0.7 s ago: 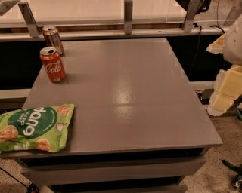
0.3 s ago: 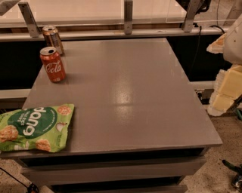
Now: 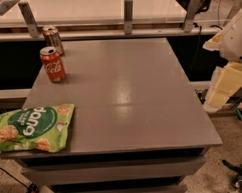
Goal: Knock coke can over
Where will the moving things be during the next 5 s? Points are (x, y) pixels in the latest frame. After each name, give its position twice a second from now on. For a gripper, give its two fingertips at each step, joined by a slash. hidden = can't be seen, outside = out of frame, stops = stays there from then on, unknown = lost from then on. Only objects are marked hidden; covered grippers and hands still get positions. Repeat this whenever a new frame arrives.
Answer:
robot gripper: (209, 109)/(204, 46) (176, 94)/(175, 42) (136, 88)/(140, 42) (106, 85)/(113, 43) (104, 85)/(111, 42) (92, 80)/(100, 40) (80, 75)/(89, 38) (70, 72)/(82, 37) (64, 74)/(81, 39) (57, 77)/(73, 41) (50, 77)/(64, 44)

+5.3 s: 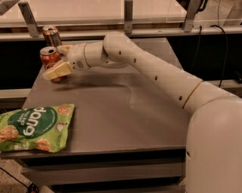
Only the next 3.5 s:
red Coca-Cola can: (53, 65) (53, 63) (58, 61) (66, 56) (81, 56) (94, 60) (101, 67) (102, 75)
robot gripper: (45, 76)/(58, 48) (46, 72)/(56, 53) (51, 68)/(60, 53) (59, 64)/(67, 49) (75, 65)/(81, 50) (89, 69)/(93, 54) (97, 76)/(101, 60) (98, 84)/(102, 68)

